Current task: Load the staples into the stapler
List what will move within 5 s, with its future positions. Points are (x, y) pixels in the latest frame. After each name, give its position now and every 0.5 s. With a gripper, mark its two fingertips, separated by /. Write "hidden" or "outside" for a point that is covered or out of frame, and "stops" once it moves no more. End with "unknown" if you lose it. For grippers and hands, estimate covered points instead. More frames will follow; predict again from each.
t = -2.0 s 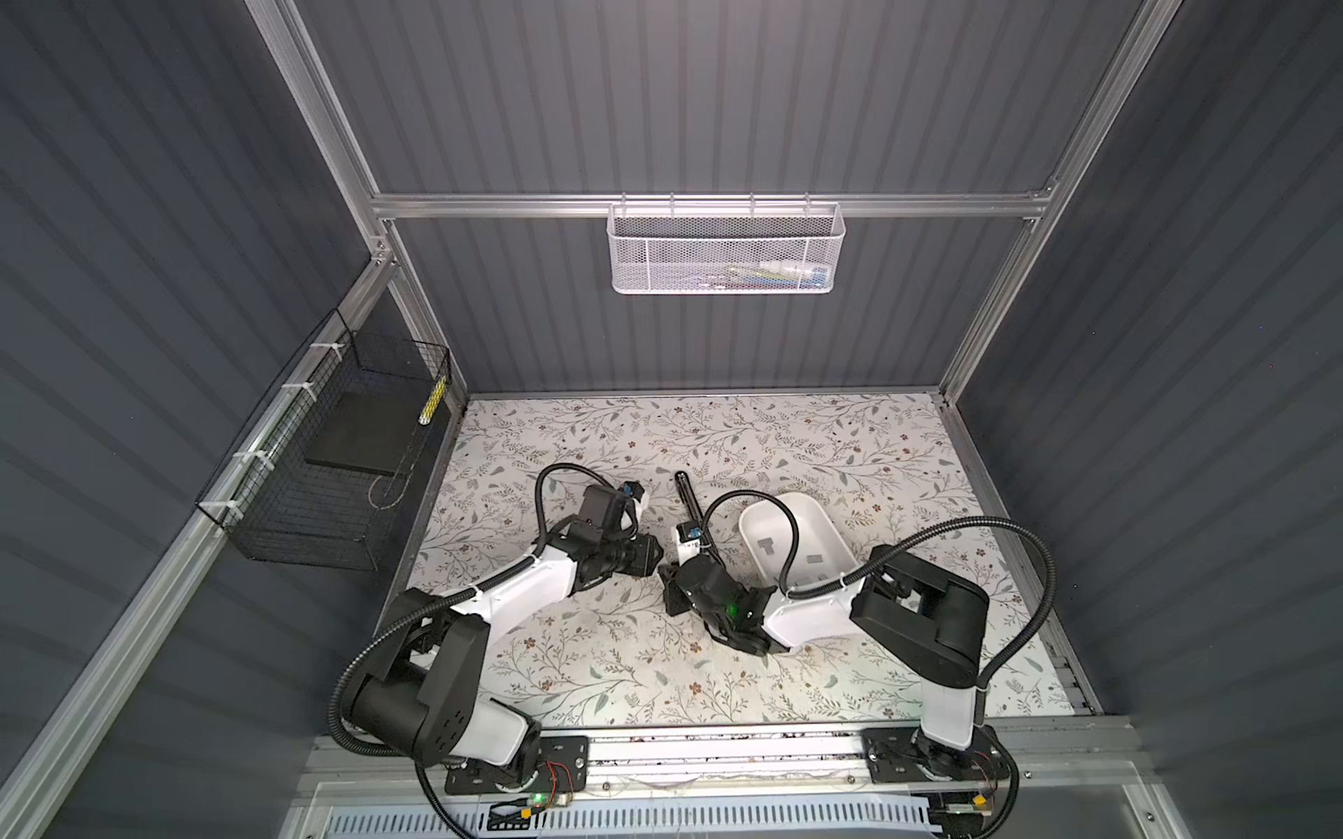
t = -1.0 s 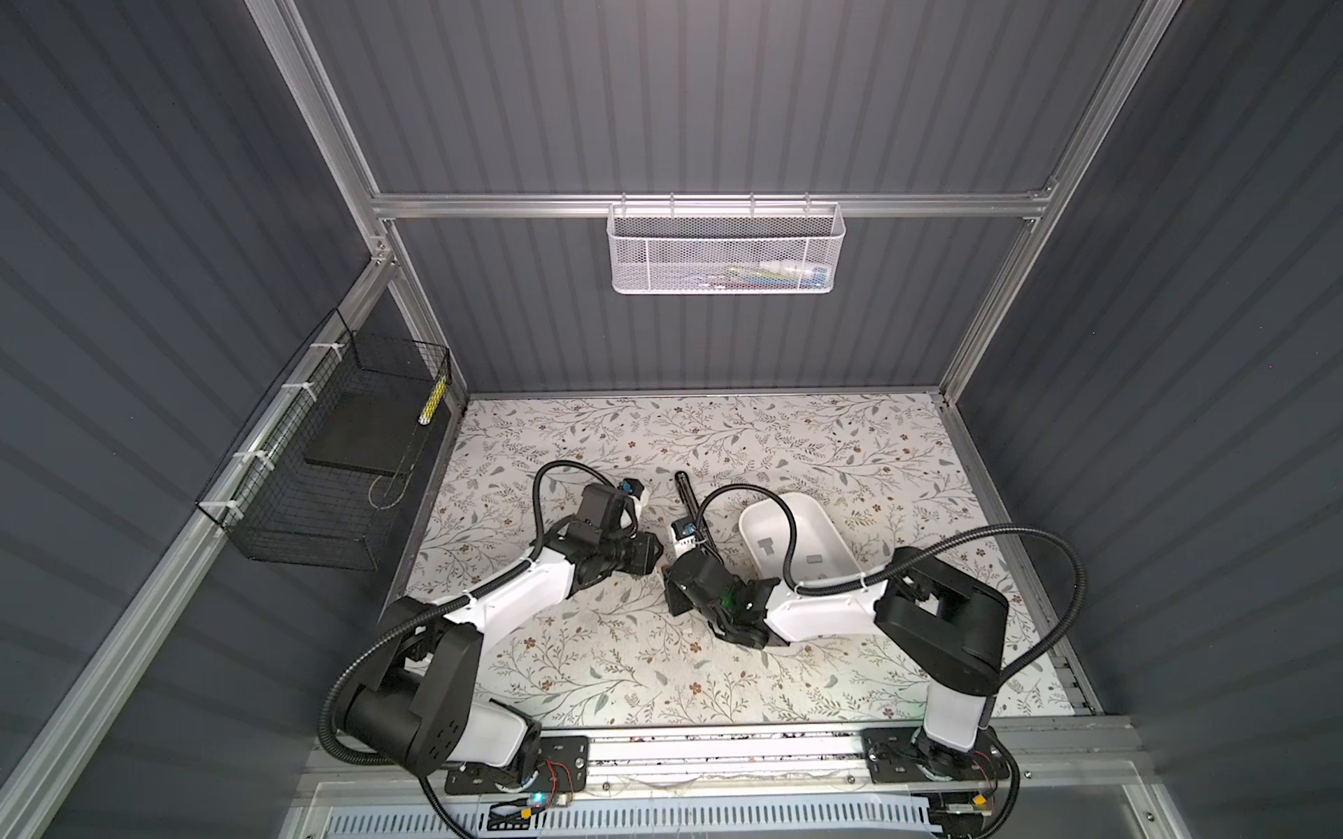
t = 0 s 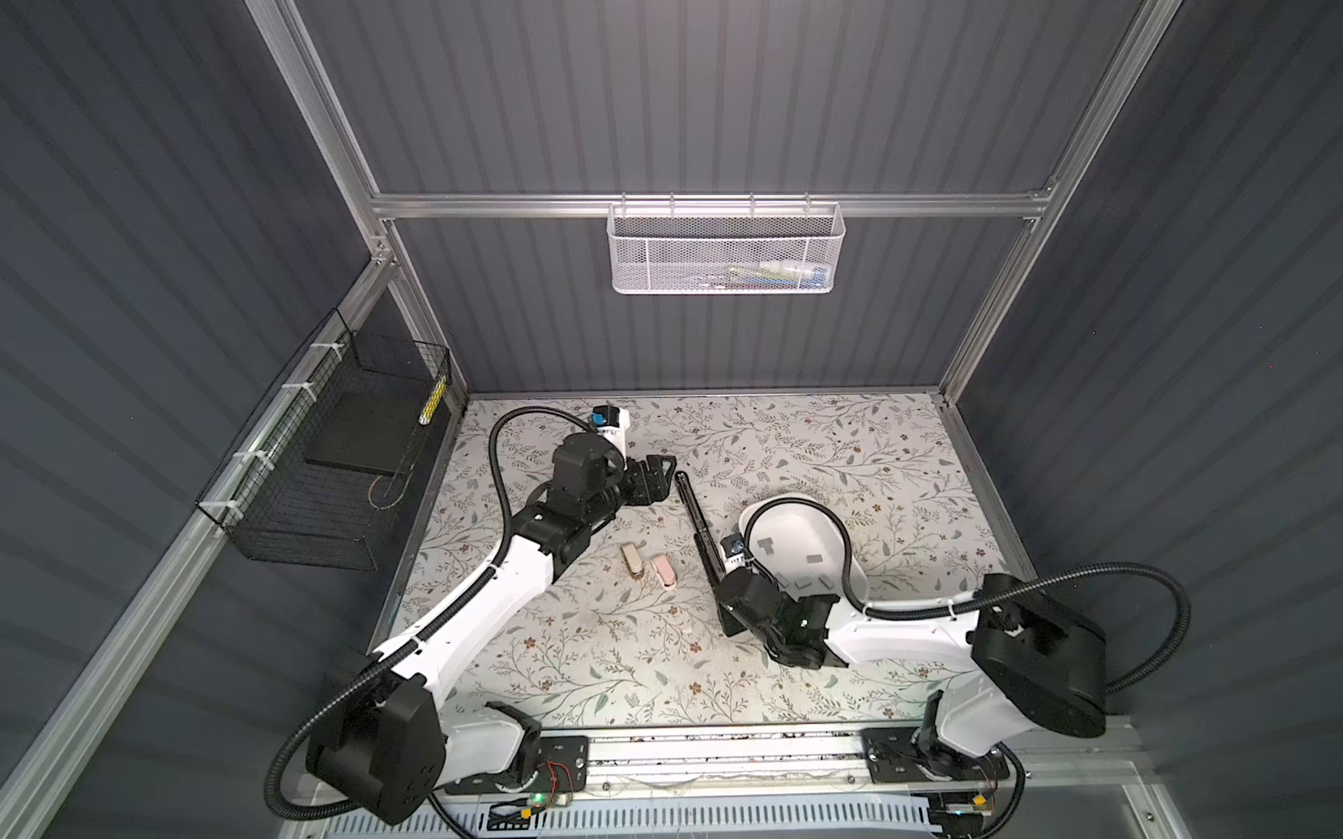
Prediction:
robot's left gripper: (637, 463)/(675, 461) (627, 467)/(668, 461) (634, 484)/(669, 468) (649, 506)/(677, 486) (656, 514)/(682, 493) (666, 507)/(691, 487) (675, 498)/(698, 479) (675, 491)/(692, 478) (685, 485)/(699, 480) (693, 470)/(705, 470) (690, 479)/(704, 487)

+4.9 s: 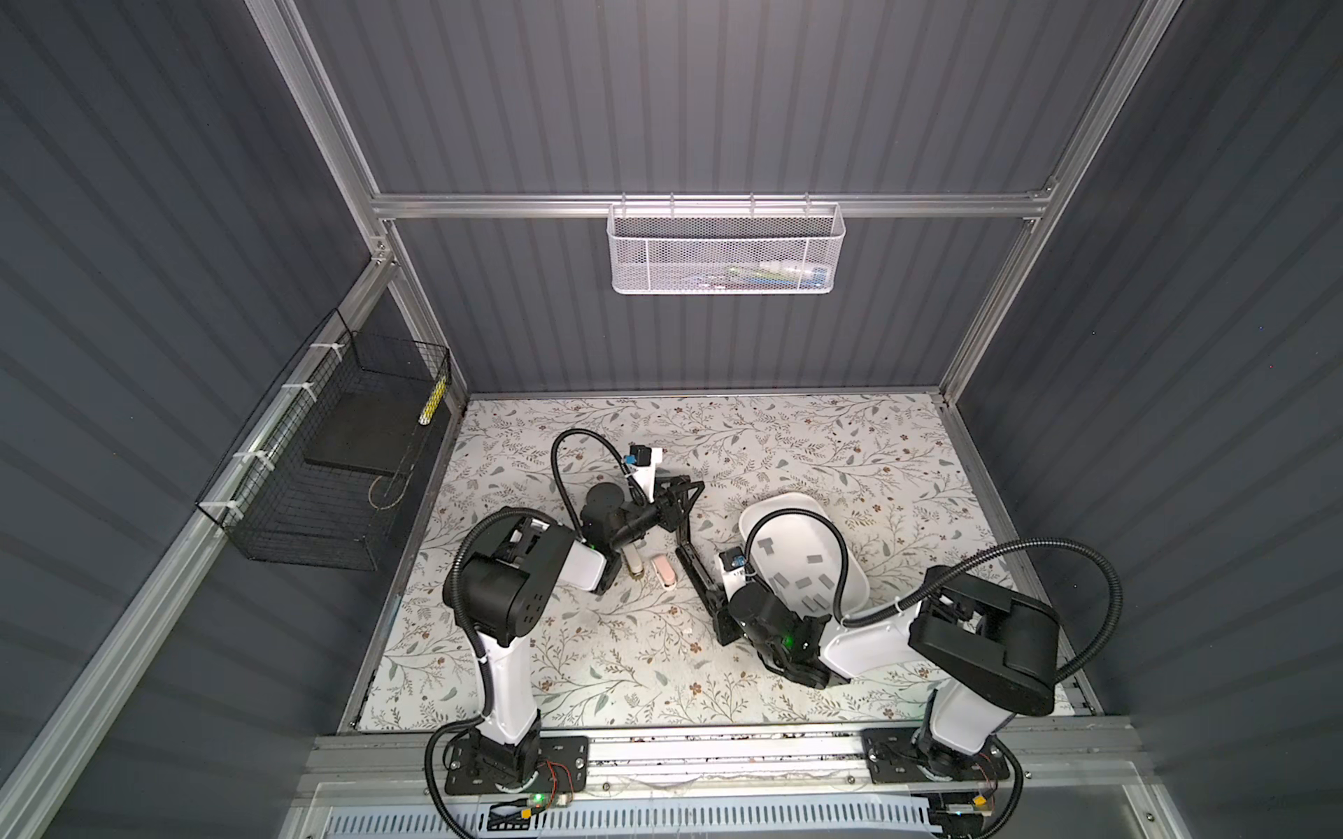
robot's left gripper: (690, 478)/(703, 484) (694, 487)/(713, 504) (695, 498)/(716, 524) (694, 506)/(715, 538) (693, 510)/(716, 550) (686, 502)/(713, 543) (662, 478)/(688, 494) (648, 478)/(674, 485) (642, 509)/(666, 516) (654, 516)/(677, 525) (662, 520)/(683, 529)
robot's right gripper: (709, 593)/(716, 589) (709, 593)/(716, 589) (710, 593)/(716, 590) (711, 595)/(720, 591) (716, 596)/(727, 591) (719, 597)/(731, 592) (696, 550)/(710, 545) stops

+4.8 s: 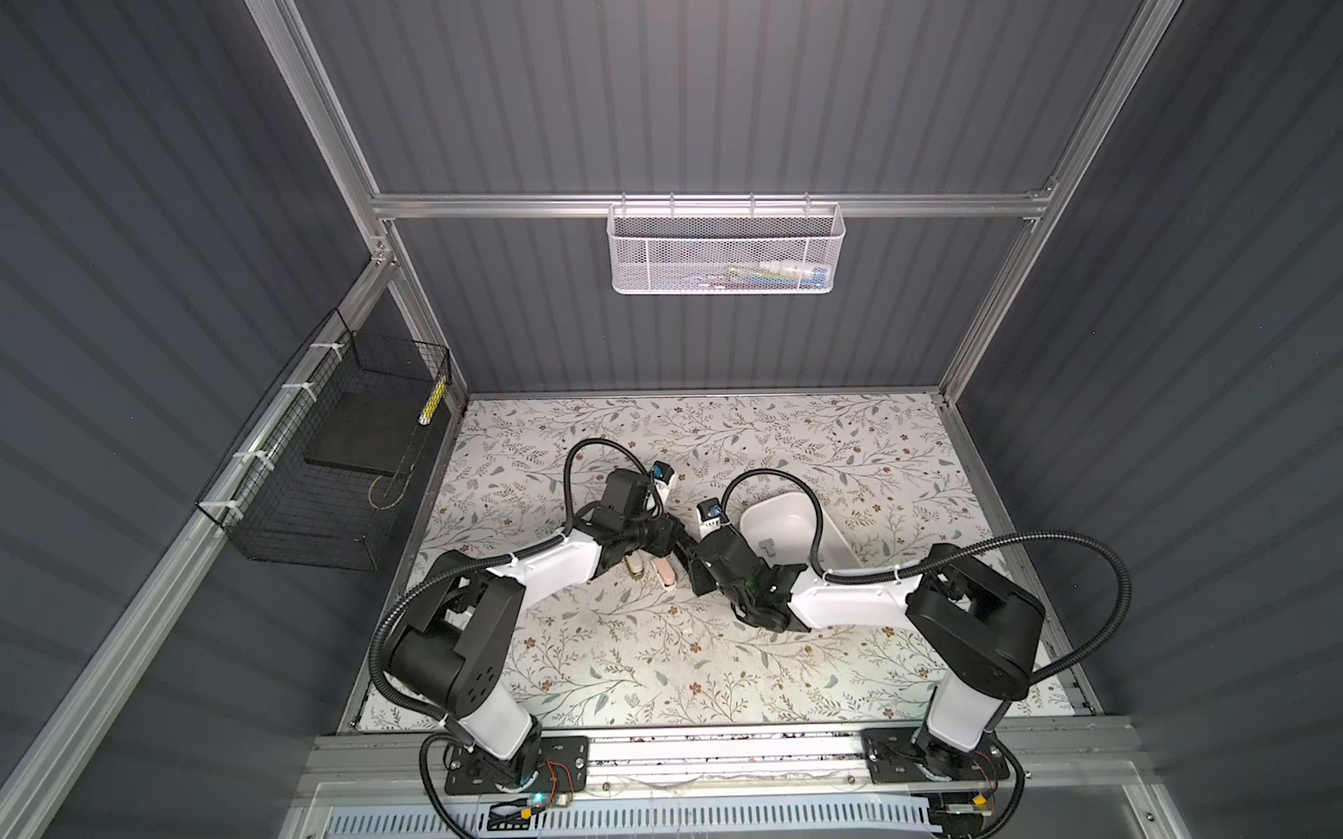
robot's left gripper: (661, 519)/(683, 528) (665, 522)/(686, 532) (667, 522)/(687, 532) (668, 521)/(687, 531) (670, 520)/(688, 529) (670, 520)/(688, 529) (659, 500)/(686, 510) (578, 449)/(637, 452) (524, 518)/(575, 519) (513, 516)/(562, 511) (510, 516)/(560, 509)
robot's right gripper: (688, 551)/(702, 546) (688, 555)/(702, 550) (686, 555)/(699, 551) (685, 555)/(697, 553) (684, 554)/(695, 553) (684, 556)/(697, 554) (688, 528)/(720, 520) (808, 454)/(869, 460) (904, 512)/(959, 528) (891, 496)/(945, 509) (884, 496)/(937, 507)

